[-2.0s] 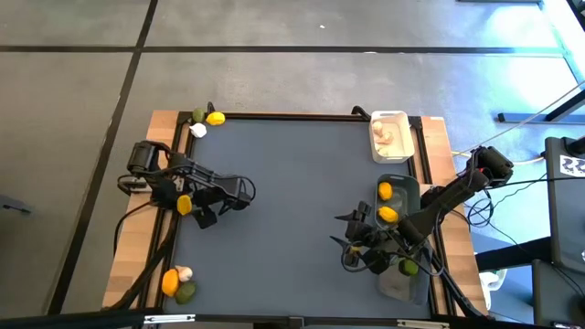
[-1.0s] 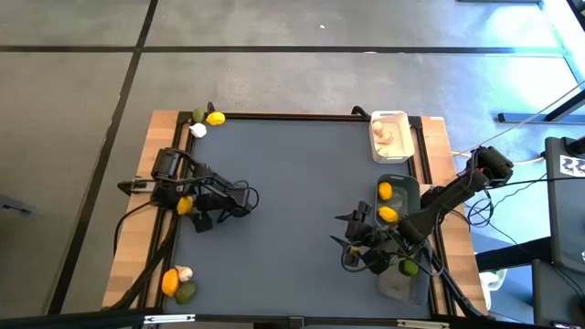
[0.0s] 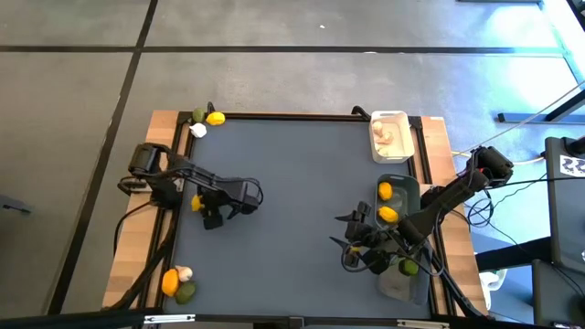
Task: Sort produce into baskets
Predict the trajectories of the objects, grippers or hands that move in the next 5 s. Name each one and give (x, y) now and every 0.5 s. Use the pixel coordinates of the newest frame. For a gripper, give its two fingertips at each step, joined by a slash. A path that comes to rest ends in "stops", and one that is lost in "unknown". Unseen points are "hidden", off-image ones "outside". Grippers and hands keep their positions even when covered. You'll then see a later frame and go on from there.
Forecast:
yellow lemon: (198, 203) hidden (294, 205) (316, 212) (324, 216) (323, 217) (324, 217) (337, 210) (370, 190) (385, 190) (387, 193)
robot's left gripper: (198, 197)/(200, 208) (242, 196)/(245, 206) (291, 201)/(292, 213) (315, 207)/(313, 221) (322, 212)/(320, 226) (321, 212)/(320, 226) (321, 209)/(319, 228) (302, 209)/(302, 226) stops
robot's right gripper: (330, 237)/(335, 220) (330, 237)/(335, 219) (330, 237)/(335, 219) (324, 233)/(330, 215) (317, 230)/(322, 213) (317, 225)/(320, 215) (318, 226)/(320, 216) (330, 219)/(333, 209) (367, 199)/(371, 191) (384, 201)/(389, 194) (392, 206)/(398, 200)

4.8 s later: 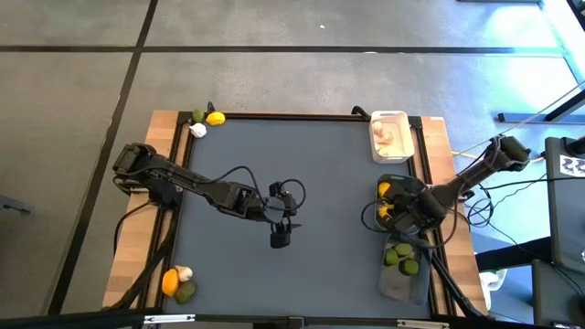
yellow lemon: (387, 192) (387, 195) (386, 196) (384, 204) stops
robot's left gripper: (300, 208)/(301, 225) (301, 208)/(302, 225) (301, 208)/(302, 225) (300, 208)/(302, 225) (299, 214)/(300, 231) (268, 235)/(269, 253) (223, 247)/(229, 263) (195, 262)/(204, 277) (186, 263)/(196, 276) (182, 268)/(192, 280) (183, 268)/(188, 275)
robot's right gripper: (390, 206)/(396, 199) (390, 207)/(396, 201) (390, 208)/(397, 200) (385, 213)/(394, 201) (347, 225)/(351, 210) (331, 237)/(333, 221) (329, 246)/(329, 229) stops

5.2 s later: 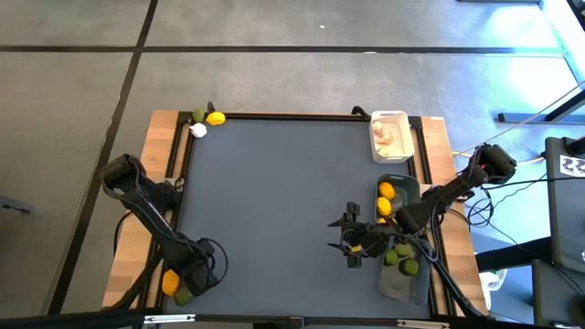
garlic bulb: hidden hidden hidden (296, 227) (309, 221) (314, 217) (315, 215) (315, 217) (315, 218) (318, 210) (336, 174)
robot's left gripper: (183, 268)/(187, 274) (203, 267)/(207, 275) (253, 244)/(256, 252) (296, 224)/(297, 232) (310, 219)/(312, 227) (315, 216)/(317, 223) (315, 213)/(318, 220) (316, 215)/(318, 223) (315, 212)/(318, 225) (283, 196)/(288, 210) (278, 197)/(284, 210)
robot's right gripper: (328, 244)/(328, 227) (328, 244)/(329, 227) (326, 242)/(327, 225) (319, 240)/(320, 222) (313, 236)/(314, 217) (313, 227)/(316, 209) (315, 217)/(320, 199) (314, 222)/(316, 209) (314, 221)/(314, 215) (315, 215)/(316, 209) (329, 182)/(332, 176)

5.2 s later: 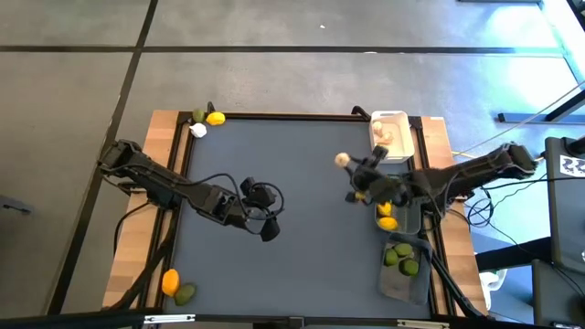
garlic bulb: (343, 160) hidden hidden hidden hidden hidden (387, 147) stops
robot's left gripper: (277, 197)/(283, 210) (277, 197)/(283, 210) (277, 197)/(284, 209) (277, 197)/(284, 209) (277, 197)/(284, 209) (279, 197)/(285, 210) (283, 197)/(288, 211) (293, 204)/(296, 219) (279, 237)/(279, 256) (237, 259)/(242, 276) (206, 279)/(214, 295)
robot's right gripper: (342, 163)/(346, 158) (367, 137)/(371, 133) (378, 138)/(382, 135) (381, 145)/(385, 142) (381, 145)/(391, 137) (353, 152)/(359, 143) (332, 194)/(332, 181) (339, 230)/(337, 215) stops

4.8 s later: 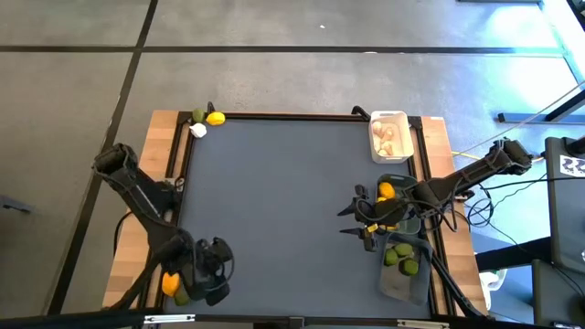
green avocado: (185, 294) hidden hidden (185, 296) (185, 295) hidden hidden (284, 251) (307, 230) (319, 228) (320, 228)
robot's left gripper: (221, 269)/(227, 285) (189, 288)/(198, 303) (184, 285)/(193, 301) (182, 288)/(192, 303) (182, 289)/(190, 302) (195, 287)/(200, 296) (245, 266)/(248, 275) (291, 244)/(291, 254) (307, 223)/(306, 234) (319, 220)/(319, 232) (321, 221)/(321, 233)
robot's right gripper: (340, 231)/(338, 216) (340, 231)/(339, 216) (341, 229)/(340, 214) (341, 229)/(340, 214) (341, 228)/(340, 214) (355, 240)/(353, 226) (372, 262)/(368, 248) (349, 252)/(347, 237) (329, 244)/(329, 228) (318, 243)/(318, 226) (316, 239)/(317, 226)

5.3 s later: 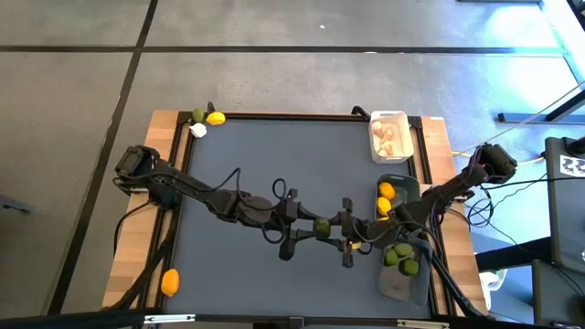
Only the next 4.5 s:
green avocado: (321, 228) (337, 232) (359, 244) (383, 264) (389, 264) (394, 264) (396, 271) (395, 280) (395, 286) (395, 287)
robot's left gripper: (321, 221)/(321, 233) (313, 218)/(312, 235) (305, 220)/(306, 236) (306, 219)/(306, 236) (306, 219)/(306, 236) (306, 219)/(306, 236) (306, 219)/(306, 236) (306, 219)/(306, 236) (303, 226)/(303, 243) (303, 239)/(302, 256)
robot's right gripper: (316, 238)/(317, 226) (325, 240)/(325, 227) (363, 256)/(362, 244) (397, 283)/(396, 272) (405, 278)/(406, 267) (406, 278)/(408, 268) (407, 282)/(411, 267) (406, 291)/(408, 276) (379, 273)/(378, 257) (367, 260)/(367, 243)

